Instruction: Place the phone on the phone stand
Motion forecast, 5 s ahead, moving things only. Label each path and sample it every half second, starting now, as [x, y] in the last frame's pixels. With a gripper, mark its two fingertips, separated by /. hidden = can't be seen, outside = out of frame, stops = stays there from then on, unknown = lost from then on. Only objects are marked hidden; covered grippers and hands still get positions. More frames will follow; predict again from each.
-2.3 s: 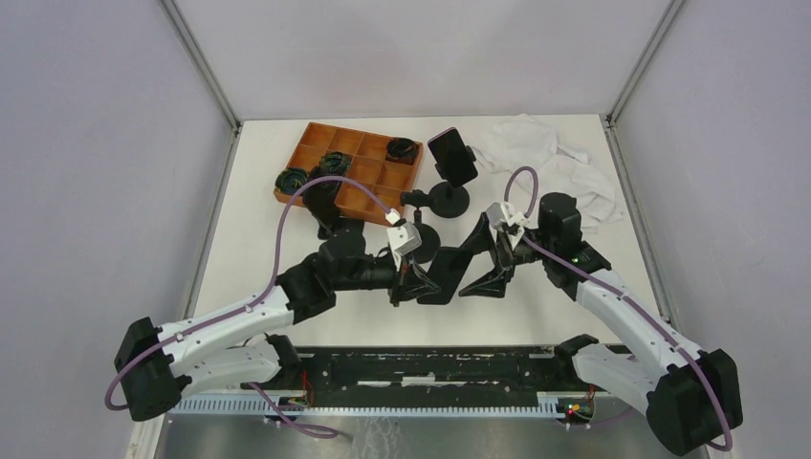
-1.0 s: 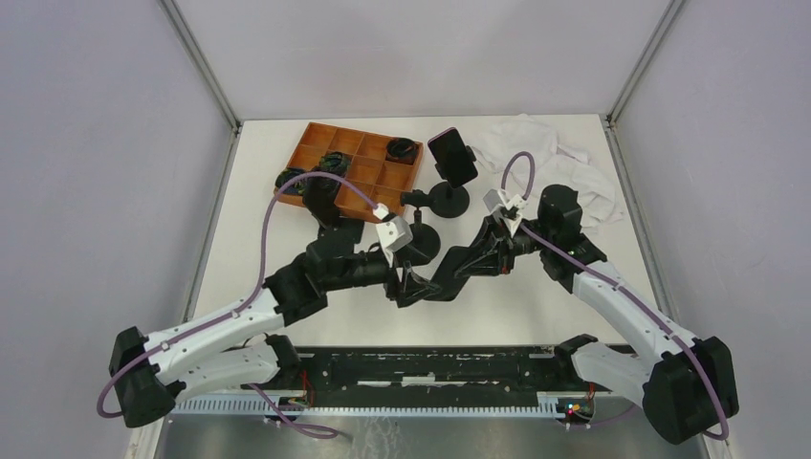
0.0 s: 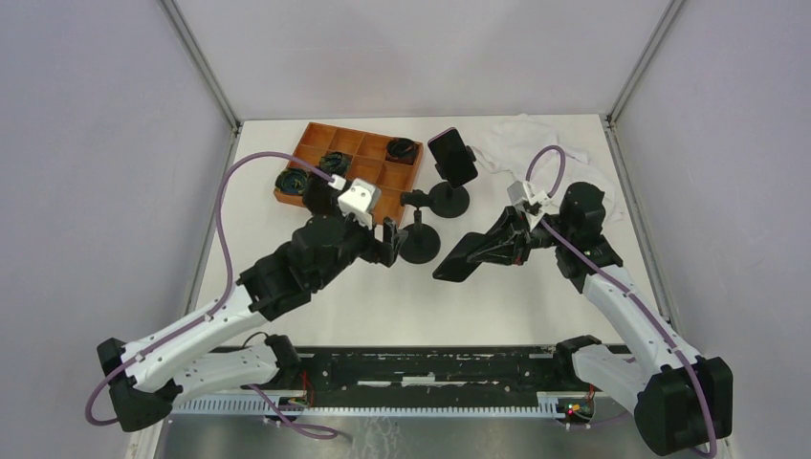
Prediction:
black phone: [460, 257] [461, 255] [461, 255] [461, 256] [462, 257] [456, 237] [446, 226] [437, 241] [435, 243] [438, 240] [442, 236]
black round-base phone stand: [418, 231] [418, 231] [418, 231] [418, 231] [418, 231] [426, 241] [438, 257] [450, 274] [454, 278] [448, 271] [442, 265]
robot's left gripper: [374, 215]/[406, 231] [389, 206]/[412, 215] [393, 191]/[407, 196] [399, 194]/[408, 197] [398, 197]/[407, 200] [404, 200]/[404, 200] [423, 216]/[423, 216] [434, 227]/[434, 227] [441, 233]/[441, 233] [438, 231]/[438, 231] [435, 227]/[435, 227]
robot's right gripper: [467, 256]/[466, 252] [468, 255]/[467, 251] [468, 254]/[468, 250] [468, 255]/[468, 251] [469, 256]/[468, 252] [468, 254]/[467, 251] [447, 229]/[446, 225] [438, 242]/[436, 238] [437, 245]/[436, 241] [446, 243]/[445, 240] [451, 234]/[451, 231]

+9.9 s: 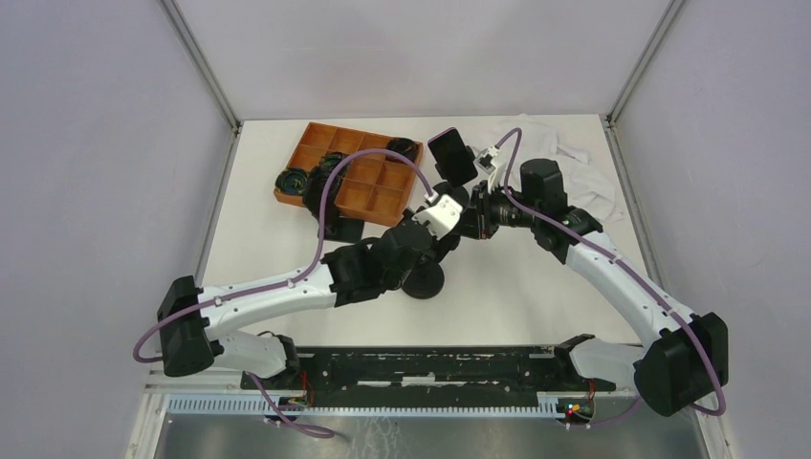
black phone: [446, 229] [444, 232] [442, 235] [440, 239] [446, 231] [479, 188] [478, 193] [470, 203] [457, 214] [449, 222] [443, 229]
black round-base phone stand: [428, 261] [427, 263] [425, 266] [422, 268] [426, 259] [444, 217] [443, 219] [440, 230] [434, 247] [433, 255] [432, 260]
robot's left gripper: [425, 223]/[425, 223] [420, 226]/[420, 226] [419, 230]/[419, 230] [417, 232]/[417, 232] [418, 235]/[419, 236] [435, 231]/[440, 234] [413, 231]/[425, 239] [402, 247]/[417, 255] [406, 253]/[414, 256] [420, 274]/[424, 276] [423, 280]/[424, 281]
robot's right gripper: [449, 225]/[452, 224] [444, 227]/[447, 225] [445, 230]/[447, 229] [443, 231]/[446, 229] [444, 227]/[448, 225] [486, 186]/[491, 186] [484, 195]/[487, 194] [475, 205]/[478, 203] [460, 219]/[462, 216] [456, 224]/[458, 220] [452, 230]/[454, 226]

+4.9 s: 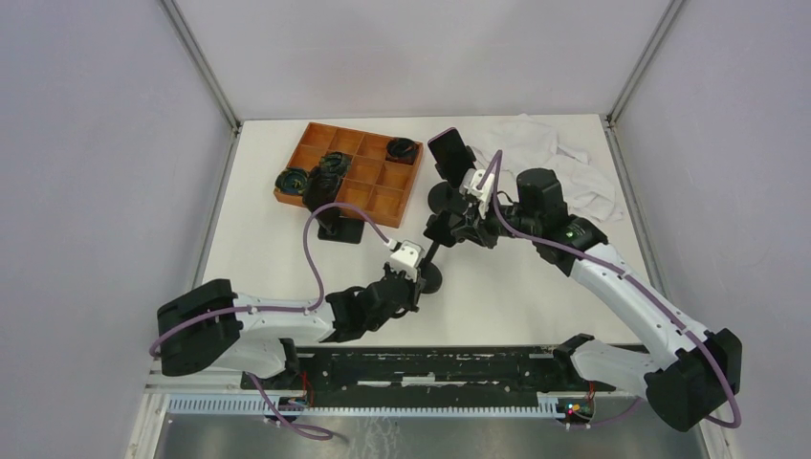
black phone: [444, 228] [440, 233] [439, 230] [437, 230] [438, 233] [438, 238] [438, 244] [438, 242] [440, 236] [444, 229] [451, 226]
black round-base phone stand: [432, 260] [430, 264] [431, 261] [431, 260] [436, 263] [440, 265] [439, 268] [437, 267] [437, 262] [438, 255] [447, 251]
robot's left gripper: [423, 279]/[425, 280] [423, 285]/[423, 285] [413, 299]/[413, 299] [408, 303]/[408, 303] [411, 294]/[411, 294] [425, 296]/[425, 296] [427, 292]/[427, 292] [434, 286]/[434, 286] [437, 279]/[437, 279] [438, 279]/[438, 279] [435, 287]/[435, 287]
robot's right gripper: [453, 229]/[454, 225] [449, 234]/[451, 230] [446, 232]/[447, 228] [445, 229]/[447, 225] [441, 228]/[443, 222] [438, 234]/[443, 215] [444, 236]/[449, 212] [445, 227]/[446, 222] [449, 221]/[450, 218] [454, 212]/[455, 209] [454, 208]/[458, 199]

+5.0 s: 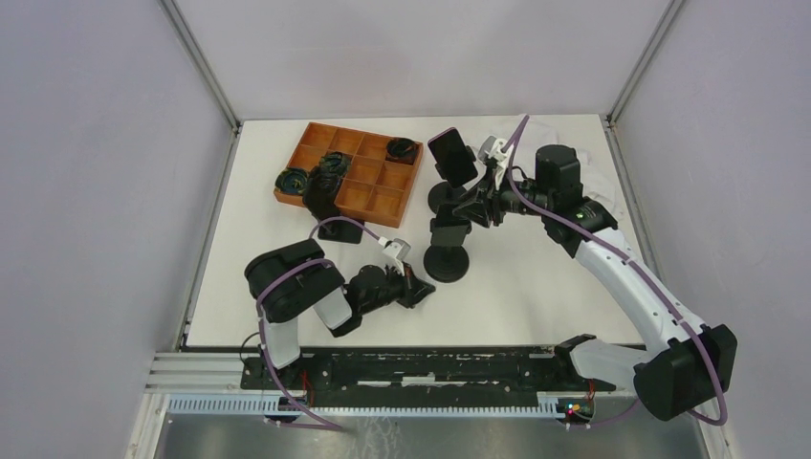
black phone: [451, 226] [449, 222] [495, 199] [502, 190] [508, 180] [513, 172] stops
black round-base phone stand: [447, 251] [445, 246] [487, 226] [494, 218] [499, 210] [504, 203] stops
robot's left gripper: [435, 287]/[435, 287] [429, 286]/[429, 286] [402, 250]/[411, 255] [365, 231]/[390, 244] [357, 234]/[383, 247] [355, 234]/[382, 247] [346, 222]/[380, 238] [344, 198]/[381, 211] [320, 197]/[357, 202] stops
robot's right gripper: [454, 209]/[459, 199] [458, 208]/[458, 207] [501, 189]/[502, 188] [521, 162]/[522, 161] [518, 162]/[531, 151] [522, 163]/[548, 140] [539, 169]/[573, 140] [535, 205]/[569, 178] [526, 231]/[556, 207] stops

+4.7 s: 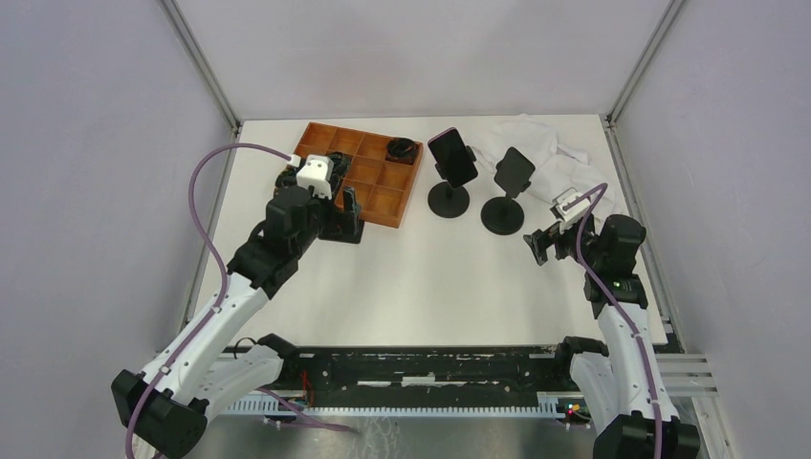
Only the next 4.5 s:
robot's right gripper: [525, 235]/[556, 213] [525, 234]/[555, 213] [529, 227]/[562, 209] [532, 222]/[567, 208] [535, 220]/[571, 208] stops

